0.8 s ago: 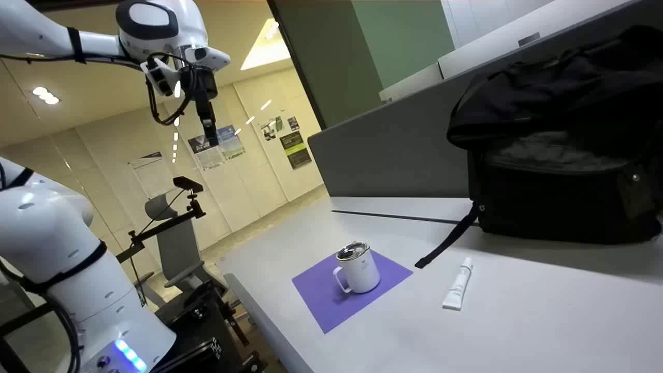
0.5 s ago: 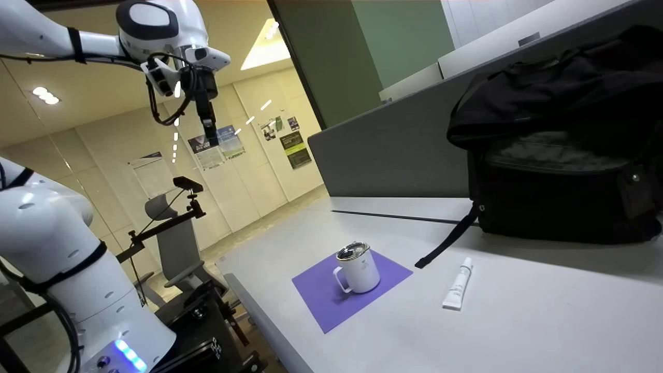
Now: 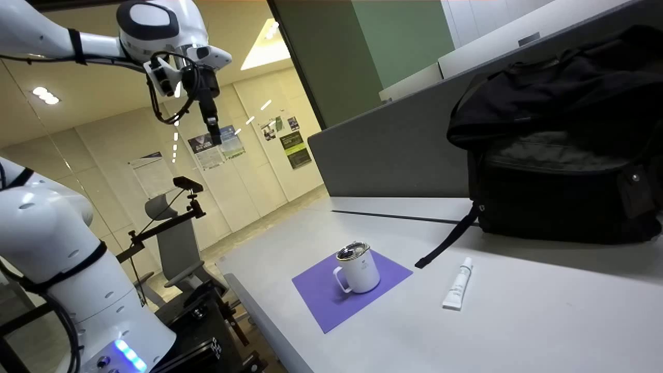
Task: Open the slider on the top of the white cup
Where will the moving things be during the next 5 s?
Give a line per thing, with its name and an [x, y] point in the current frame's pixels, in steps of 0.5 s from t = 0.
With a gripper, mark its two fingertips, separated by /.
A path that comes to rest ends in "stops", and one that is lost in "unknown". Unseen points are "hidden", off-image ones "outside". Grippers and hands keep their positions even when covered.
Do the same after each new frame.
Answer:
gripper: [217, 136]/[218, 144] [262, 140]/[254, 154] [295, 185]/[284, 193] [301, 181]/[290, 189] [333, 207]/[320, 214] [342, 226]/[338, 228] [336, 236]/[336, 236] [338, 234]/[338, 234] [344, 236]/[344, 236] [344, 247]/[344, 247] [348, 250]/[347, 250]

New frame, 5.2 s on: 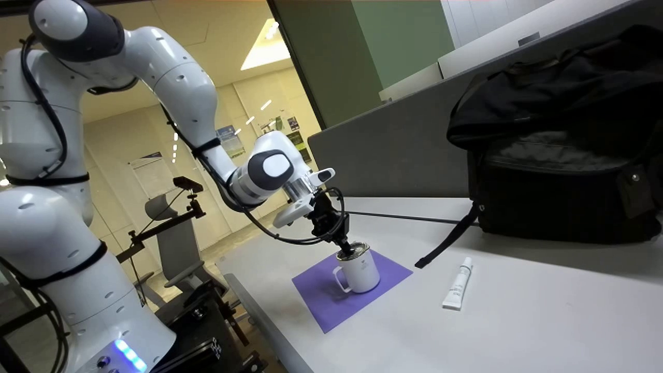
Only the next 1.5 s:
gripper: [349, 249]/[349, 249] [351, 248]/[351, 248] [343, 229]/[343, 229] [342, 190]/[336, 193]

